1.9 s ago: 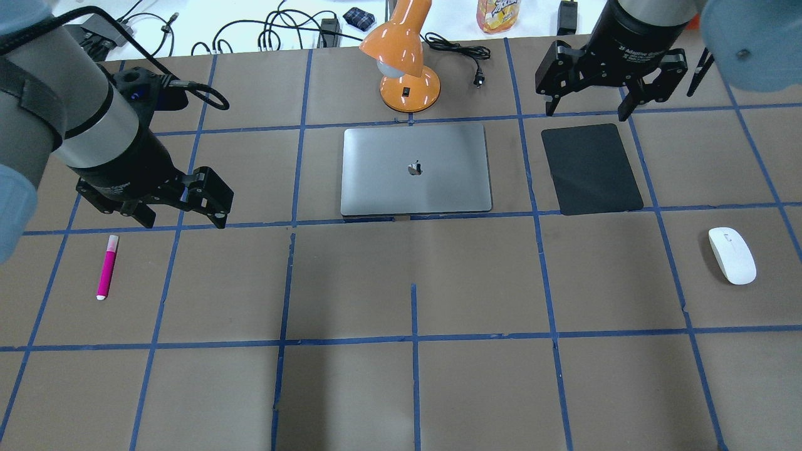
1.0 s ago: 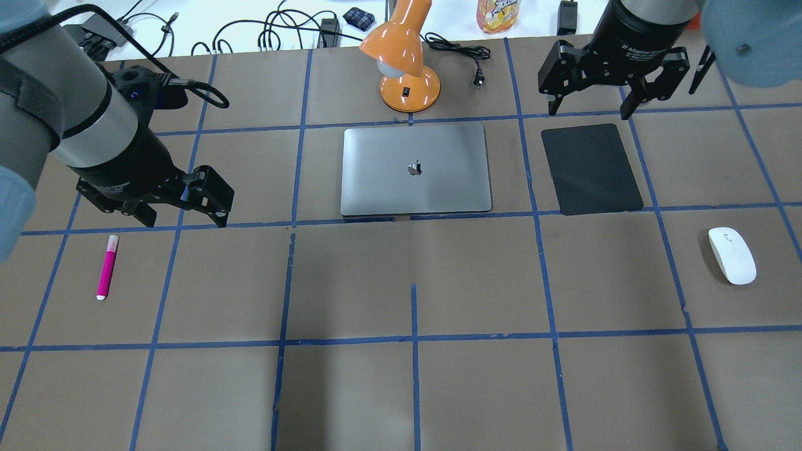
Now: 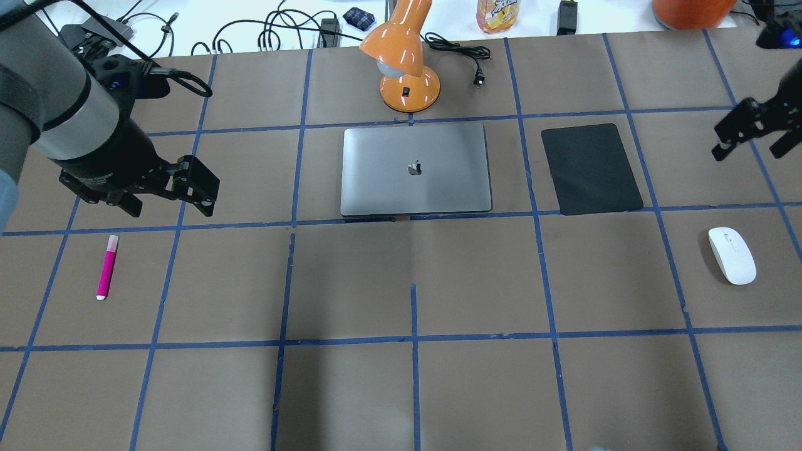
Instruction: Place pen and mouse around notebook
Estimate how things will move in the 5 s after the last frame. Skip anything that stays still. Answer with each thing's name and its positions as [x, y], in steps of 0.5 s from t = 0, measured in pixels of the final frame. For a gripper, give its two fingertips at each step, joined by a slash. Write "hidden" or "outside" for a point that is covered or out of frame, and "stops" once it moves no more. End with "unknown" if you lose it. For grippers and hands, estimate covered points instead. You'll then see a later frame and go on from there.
pink marker pen: [108, 267] [108, 267] [108, 267] [108, 267] [108, 267] [108, 267] [108, 267] [108, 267] [108, 267] [111, 263] [128, 241]
white computer mouse: [732, 256] [732, 256] [732, 256] [732, 256] [732, 256] [734, 239] [683, 183] [608, 137] [590, 153] [585, 159] [584, 159]
robot's left gripper: [142, 211]/[208, 210] [57, 203]/[122, 195] [5, 217]/[64, 212] [10, 232]/[61, 227] [27, 245]/[73, 241] [52, 260]/[96, 251] [74, 269]/[116, 260] [82, 268]/[121, 259] [90, 266]/[122, 258] [109, 260]/[117, 258] [113, 242]/[121, 239]
robot's right gripper: [718, 156]/[773, 153] [723, 223]/[769, 215] [719, 244]/[763, 238] [711, 253]/[753, 246] [714, 257]/[745, 253] [716, 247]/[745, 243] [666, 183]/[695, 179] [590, 136]/[617, 132] [574, 154]/[600, 151] [571, 157]/[605, 153] [573, 139]/[616, 134]

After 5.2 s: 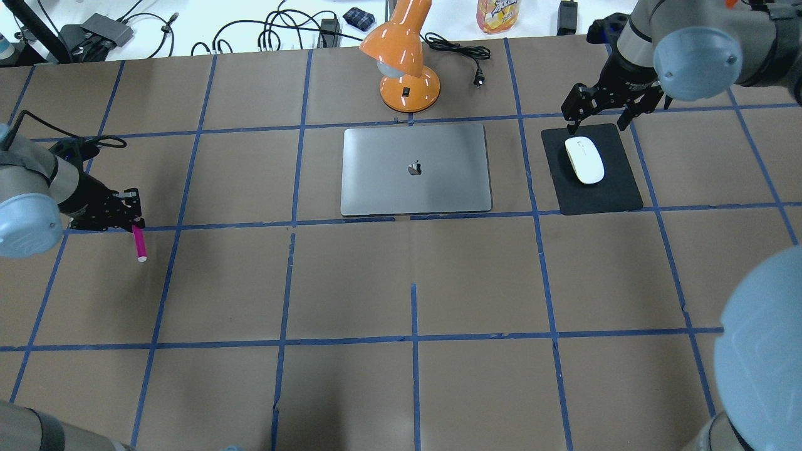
pink marker pen: [137, 229] [217, 211] [285, 217] [351, 225] [395, 241] [422, 242] stops
robot's left gripper: [136, 228]/[143, 224] [214, 210]/[221, 206] [285, 213]/[291, 207] [343, 226]/[348, 220] [389, 242]/[393, 235] [414, 245]/[416, 237] [413, 251]/[416, 243] [400, 261]/[414, 225] [334, 240]/[366, 207] [236, 216]/[283, 197] [134, 207]/[189, 197]
robot's right gripper: [572, 130]/[619, 126] [553, 135]/[611, 136] [554, 130]/[623, 131] [525, 108]/[595, 106] [520, 99]/[587, 98] stops

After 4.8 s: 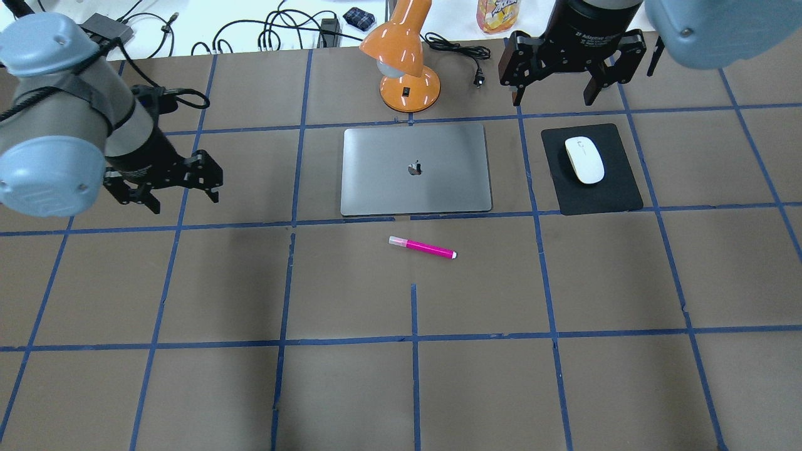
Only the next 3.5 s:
robot's left gripper: [162, 209]/[215, 198] [113, 197]/[172, 184] [148, 206]/[211, 198] [149, 207]/[214, 201] stops
robot's right gripper: [517, 100]/[583, 100] [518, 96]/[585, 96] [517, 95]/[583, 95] [517, 96]/[583, 96] [518, 95]/[584, 95] [518, 96]/[584, 95] [520, 96]/[587, 95] [556, 95]/[622, 96]

